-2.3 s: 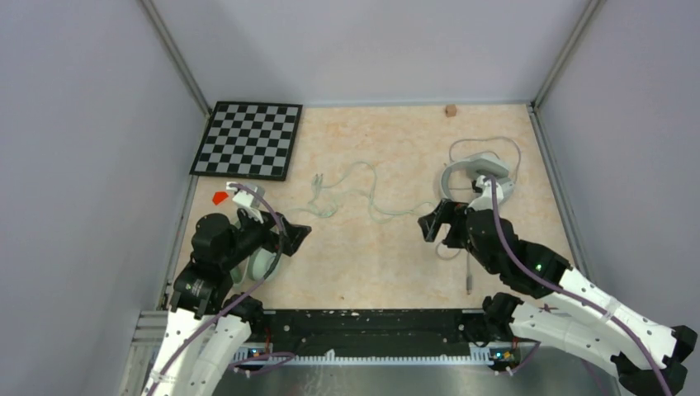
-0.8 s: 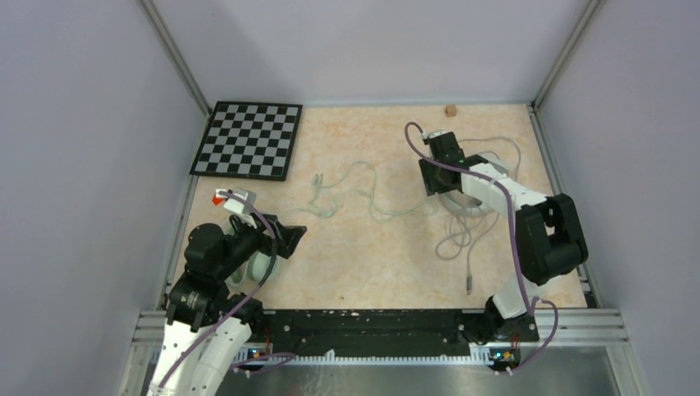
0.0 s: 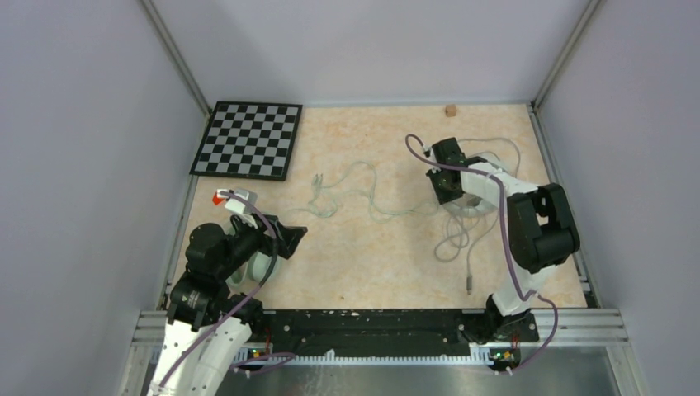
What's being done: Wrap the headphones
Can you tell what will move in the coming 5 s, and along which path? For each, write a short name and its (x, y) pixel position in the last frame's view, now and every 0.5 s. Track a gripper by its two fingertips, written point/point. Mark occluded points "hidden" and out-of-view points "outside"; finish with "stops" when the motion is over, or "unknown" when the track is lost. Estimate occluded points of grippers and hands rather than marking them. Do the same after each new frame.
white headphones with grey cable: (478, 185) (462, 170) (445, 161) (431, 175) (420, 186) (421, 189) (410, 196) (396, 201) (393, 194) (390, 202) (389, 222)
robot's left gripper: (280, 218)/(305, 227) (285, 215)/(309, 225) (303, 198)/(323, 209) (367, 181)/(385, 201) (398, 184)/(421, 208) (401, 186)/(420, 205) (399, 199)/(410, 207) (391, 196)/(403, 203) (393, 186)/(404, 191) (394, 179)/(401, 183) (359, 183)/(380, 215)
robot's right gripper: (442, 202)/(446, 200) (431, 156)/(433, 155) (421, 159)/(422, 159) (414, 165)/(414, 166) (412, 166)/(412, 167) (414, 166)/(414, 167) (407, 171)/(414, 176) (413, 218)/(427, 192) (389, 231)/(400, 208) (389, 222)/(391, 217) (398, 232)/(399, 224)

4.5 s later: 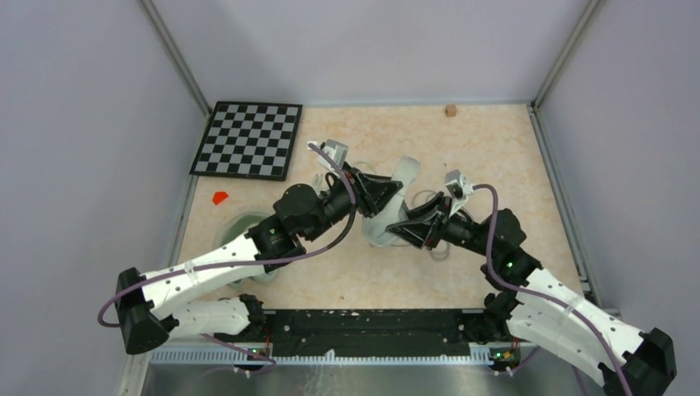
white headphones with grey cable: (390, 202) (389, 222) (388, 242) (391, 251) (392, 254) (391, 256) (387, 256) (379, 215) (370, 168) (370, 174) (369, 179)
robot's left gripper: (394, 179)/(401, 182) (360, 183)/(381, 215) (346, 196)/(360, 235) (368, 195)/(377, 235) (378, 189)/(386, 228) (384, 192)/(389, 225) (386, 205)/(386, 210) (361, 186)/(361, 186) (316, 142)/(316, 142) (327, 160)/(327, 160) (334, 164)/(334, 164)
robot's right gripper: (388, 222)/(391, 217) (398, 232)/(400, 224) (403, 270)/(400, 261) (409, 279)/(403, 270) (411, 282)/(405, 273) (410, 282)/(404, 273) (410, 282)/(404, 273) (423, 257)/(422, 221) (410, 227)/(421, 195) (410, 199)/(427, 173) (393, 185)/(418, 158)

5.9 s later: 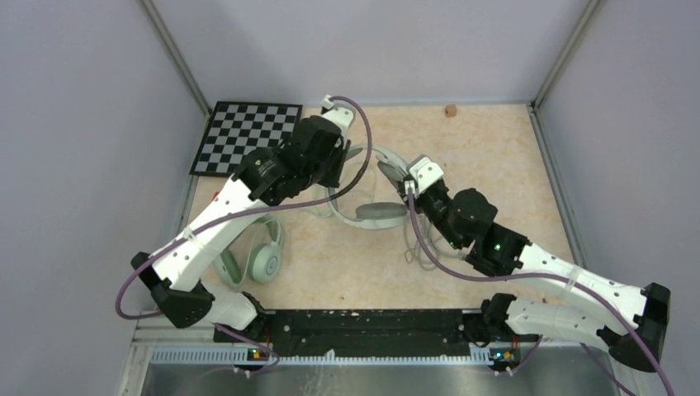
white headphones with grey cable: (369, 187) (366, 190) (364, 190) (363, 189) (361, 191) (358, 167) (360, 164) (363, 171) (366, 205) (367, 236) (356, 224)
robot's left gripper: (332, 168)/(340, 171) (322, 166)/(346, 176) (319, 169)/(341, 178) (327, 171)/(338, 175) (331, 175)/(331, 175) (320, 144)/(320, 144) (317, 136)/(317, 136) (326, 144)/(326, 144) (352, 182)/(352, 182) (351, 192)/(351, 192) (341, 179)/(341, 179)
robot's right gripper: (396, 175)/(408, 165) (394, 178)/(407, 170) (391, 180)/(403, 172) (390, 180)/(403, 172) (389, 181)/(403, 172) (403, 209)/(425, 185) (385, 242)/(395, 219) (389, 231)/(392, 225) (379, 218)/(379, 218) (394, 174)/(394, 174) (396, 202)/(396, 201)

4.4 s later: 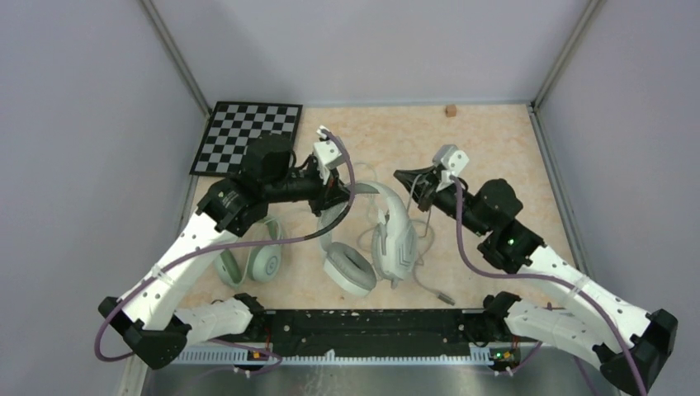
white headphones with grey cable: (369, 237) (358, 226) (351, 216) (354, 208) (366, 190) (374, 164) (375, 154) (376, 146) (375, 146) (372, 140) (371, 137)
robot's left gripper: (354, 196)/(354, 196) (341, 180)/(341, 180) (332, 175)/(332, 175) (331, 172)/(331, 172) (335, 167)/(335, 167) (332, 153)/(332, 153) (331, 147)/(331, 147) (329, 140)/(329, 140) (332, 142)/(332, 142) (329, 141)/(329, 141) (328, 136)/(328, 136)
robot's right gripper: (395, 172)/(395, 171) (396, 200)/(396, 199) (390, 206)/(390, 205) (371, 205)/(372, 203) (365, 209)/(366, 207) (367, 212)/(368, 210) (365, 209)/(367, 206) (363, 209)/(364, 208) (352, 213)/(353, 212) (355, 221)/(357, 218) (360, 226)/(363, 222)

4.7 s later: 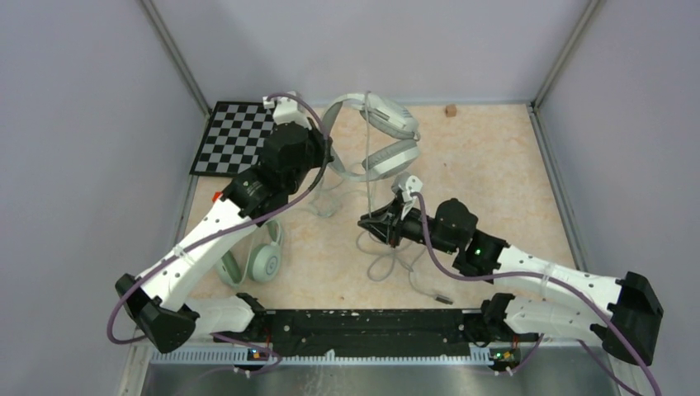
white headphones with grey cable: (371, 138) (371, 137) (376, 151) (382, 192) (374, 216) (365, 218) (355, 222) (352, 222) (353, 217) (355, 207) (356, 197)
robot's left gripper: (329, 139)/(329, 139) (330, 139)/(330, 139) (341, 147)/(341, 147) (354, 177)/(354, 177) (347, 180)/(347, 180) (358, 185)/(358, 185) (353, 175)/(353, 175) (338, 175)/(338, 175) (335, 175)/(335, 175) (330, 164)/(330, 164) (329, 157)/(329, 157)
robot's right gripper: (358, 221)/(360, 218) (361, 222)/(364, 217) (367, 212)/(369, 211) (384, 196)/(386, 194) (399, 192)/(401, 191) (396, 205)/(396, 204) (401, 222)/(401, 222) (398, 223)/(399, 222) (388, 223)/(389, 222) (389, 234)/(390, 232) (396, 225)/(399, 219)

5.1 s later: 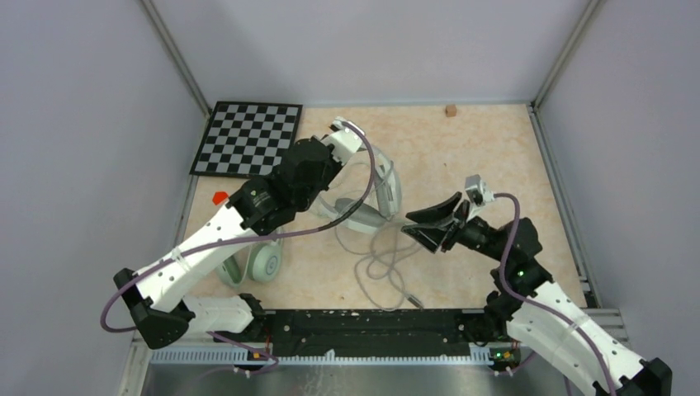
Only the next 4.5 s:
white headphones with grey cable: (358, 190) (382, 174) (390, 183) (386, 210) (381, 237) (373, 241) (361, 227) (359, 214) (362, 201) (373, 181)
robot's left gripper: (327, 155)/(327, 155) (341, 148)/(341, 148) (355, 148)/(355, 148) (364, 161)/(364, 161) (372, 191)/(372, 191) (359, 202)/(359, 202) (341, 182)/(341, 182) (334, 176)/(334, 176) (333, 167)/(333, 167) (332, 161)/(332, 161)
robot's right gripper: (401, 225)/(405, 214) (387, 255)/(391, 231) (364, 251)/(370, 229) (378, 214)/(379, 213) (397, 198)/(399, 195) (405, 196)/(406, 195) (398, 216)/(399, 216) (390, 219)/(390, 218) (385, 219)/(385, 218) (376, 225)/(377, 223)

